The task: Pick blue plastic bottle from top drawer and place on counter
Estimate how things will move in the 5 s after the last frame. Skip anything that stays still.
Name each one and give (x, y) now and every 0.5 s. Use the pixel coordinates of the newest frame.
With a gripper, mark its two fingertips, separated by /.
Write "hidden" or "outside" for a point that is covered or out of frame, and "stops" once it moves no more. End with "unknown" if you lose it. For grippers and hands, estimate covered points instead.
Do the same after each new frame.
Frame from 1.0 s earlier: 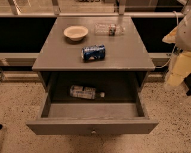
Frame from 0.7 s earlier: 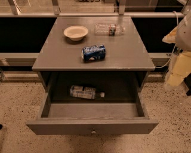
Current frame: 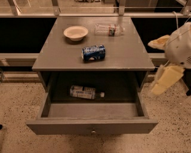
blue-tinted plastic bottle with white label: (86, 93) (86, 93) (86, 93) (86, 93) (86, 93) (86, 93) (86, 93) (86, 93) (86, 93) (84, 94) (82, 87)
robot gripper with yellow fingers: (148, 44)/(150, 95) (132, 50)/(132, 98) (125, 58)/(124, 102) (116, 71)/(114, 109) (108, 78)/(105, 108) (102, 82)/(98, 107) (101, 84)/(97, 106) (101, 86)/(96, 106) (100, 90)/(95, 104) (97, 93)/(95, 101) (97, 88)/(95, 94)

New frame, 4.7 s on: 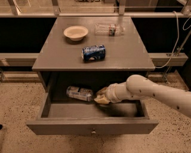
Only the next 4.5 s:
blue-tinted plastic bottle with white label: (83, 94) (82, 84) (81, 74) (85, 61) (104, 47) (117, 43) (126, 43) (130, 44) (129, 45) (128, 48)
robot gripper with yellow fingers: (96, 94)/(95, 100) (98, 85)/(96, 92) (99, 75)/(97, 83) (104, 64)/(102, 73) (122, 50)/(119, 58) (134, 47)/(131, 53) (141, 48)/(137, 52) (143, 49)/(140, 53) (144, 48)/(138, 54) (148, 46)/(135, 56)

